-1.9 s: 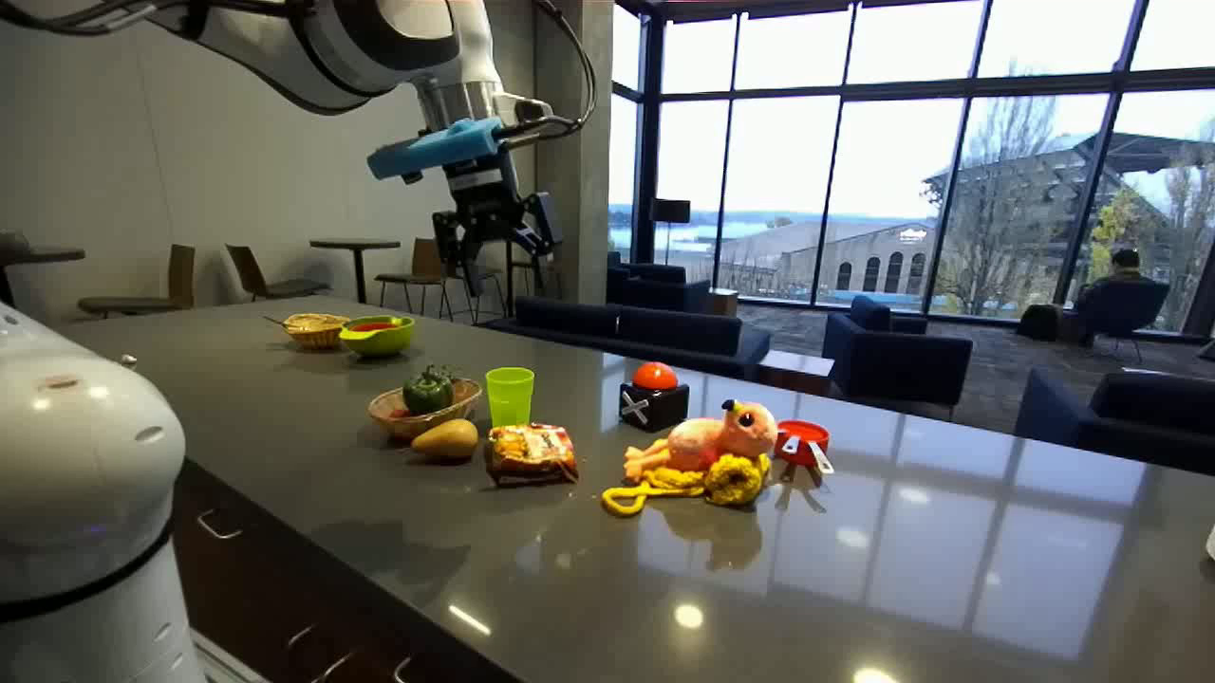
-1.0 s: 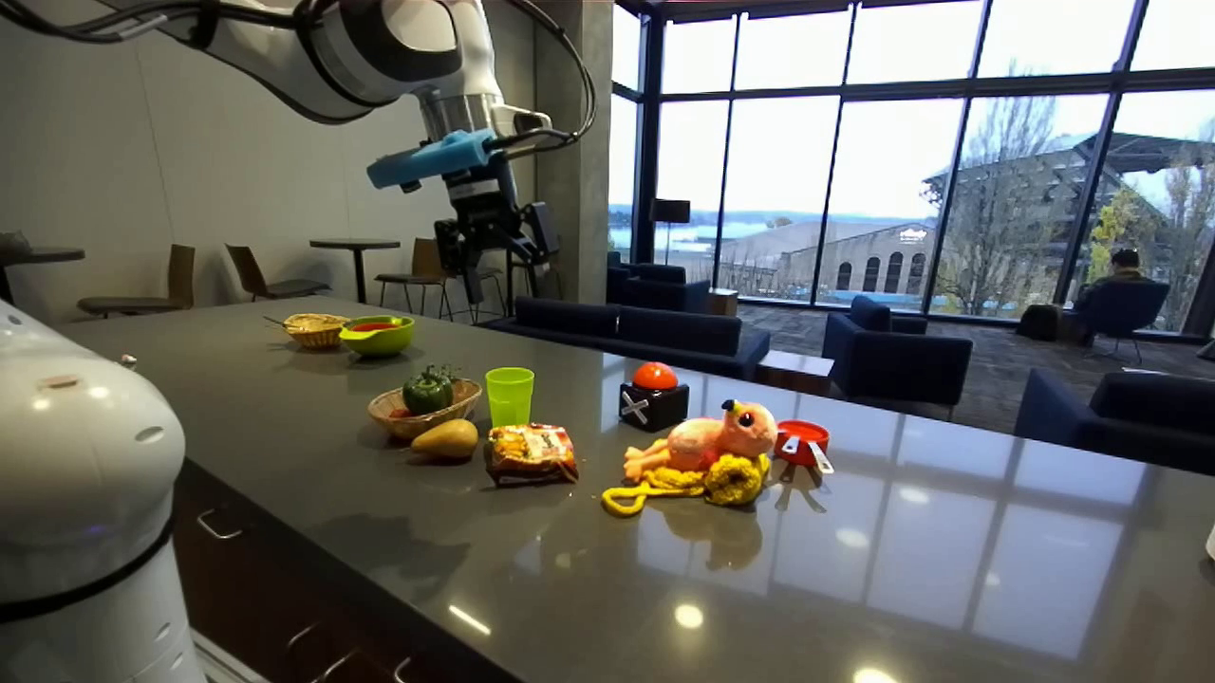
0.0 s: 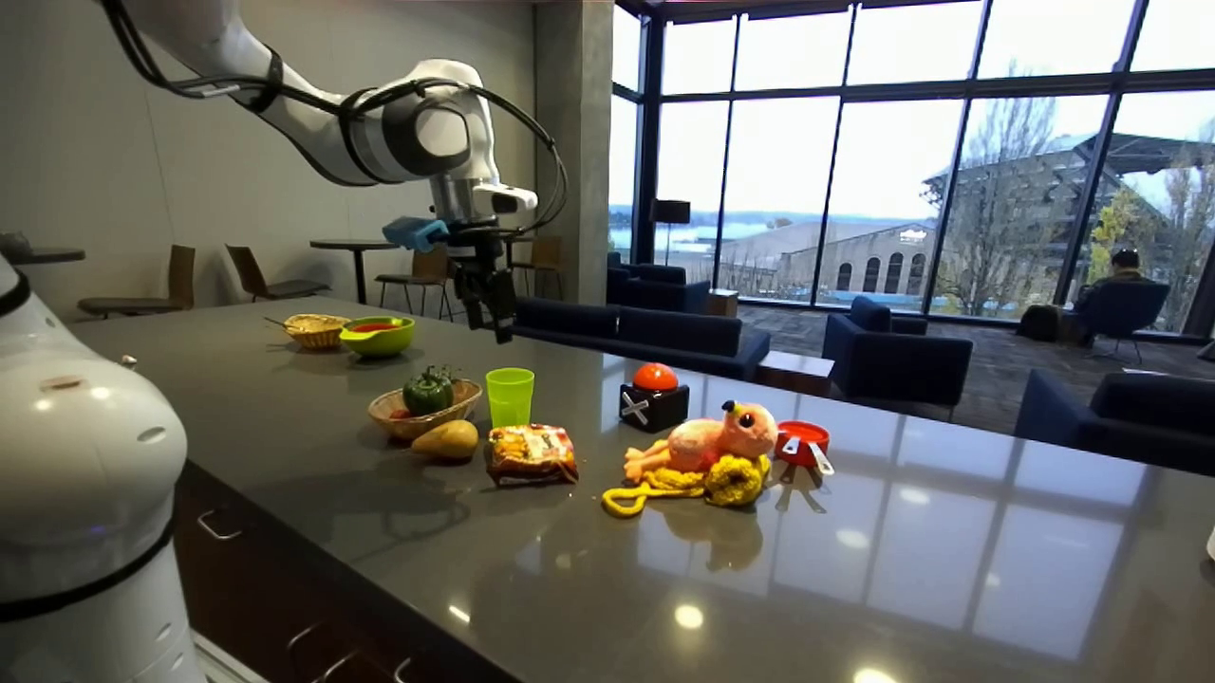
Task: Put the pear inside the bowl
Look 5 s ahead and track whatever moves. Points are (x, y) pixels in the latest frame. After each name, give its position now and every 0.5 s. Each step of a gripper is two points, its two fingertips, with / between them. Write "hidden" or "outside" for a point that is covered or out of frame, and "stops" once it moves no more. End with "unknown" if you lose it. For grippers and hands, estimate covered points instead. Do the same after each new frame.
yellow-brown pear: (448, 440) (448, 440) (448, 440) (448, 440) (448, 440) (448, 440) (448, 441) (447, 438) (446, 421) (448, 392) (452, 366)
gripper: (505, 343)/(478, 330) (504, 375)/(493, 357) (471, 392)/(466, 376) (449, 417)/(444, 401) (459, 428)/(454, 411) (463, 441)/(455, 423) (463, 454)/(454, 438) (463, 452)/(454, 437) (465, 435)/(454, 421) (469, 402)/(449, 392) (474, 371)/(444, 368)

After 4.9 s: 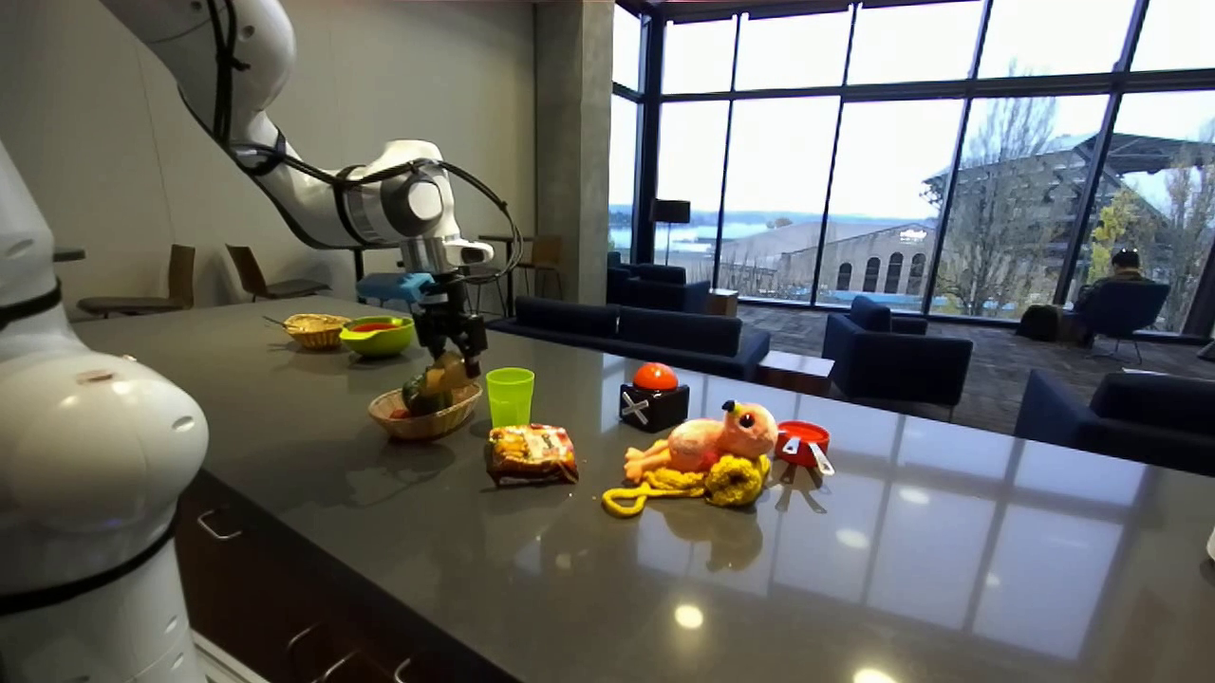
yellow-brown pear: (452, 370) (454, 354) (457, 338) (451, 336) (441, 340) (437, 334) (435, 337) (435, 344) (436, 352) (441, 361) (445, 368)
gripper: (473, 378)/(446, 373) (478, 357)/(443, 358) (486, 336)/(447, 339) (473, 335)/(435, 341) (461, 340)/(423, 345) (457, 333)/(421, 337) (458, 337)/(424, 338) (456, 344)/(427, 343) (459, 353)/(435, 350) (459, 365)/(439, 360) (462, 372)/(443, 367)

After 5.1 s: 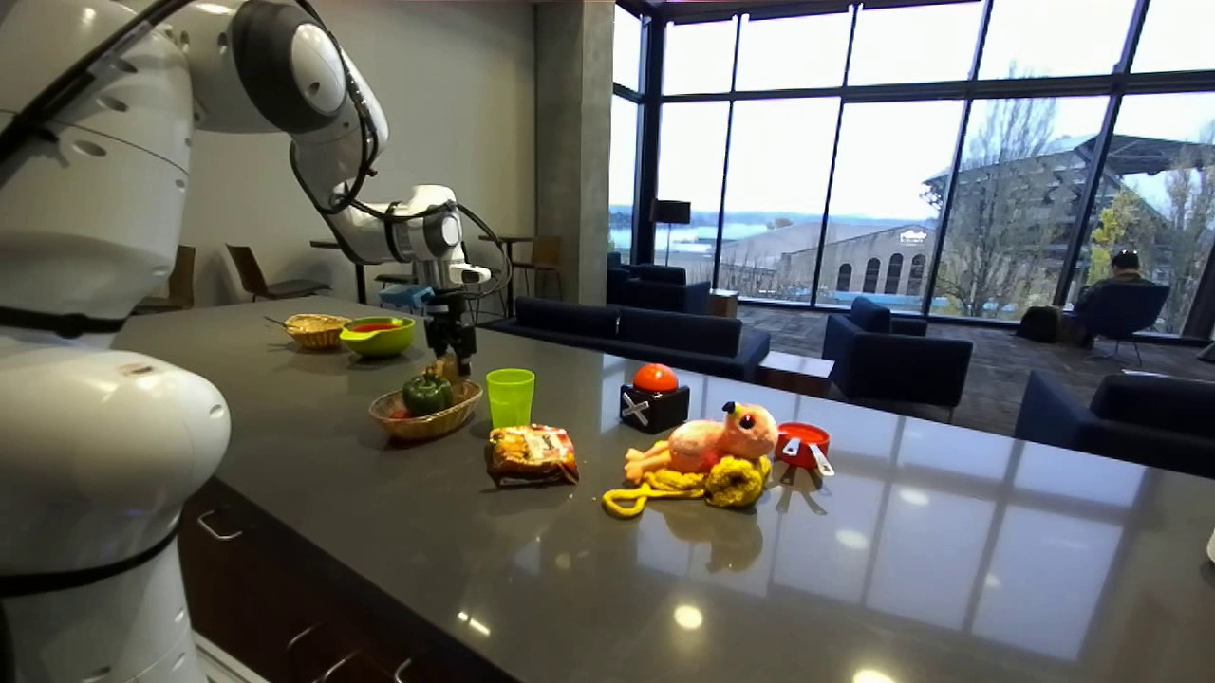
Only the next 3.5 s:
yellow-brown pear: (446, 370) (450, 375) (450, 391) stops
gripper: (464, 374)/(445, 369) (466, 380)/(447, 375) (467, 380)/(444, 374) (467, 373)/(443, 366) (469, 348)/(437, 346) (471, 321)/(431, 323) (469, 302)/(424, 307) (470, 313)/(424, 316)

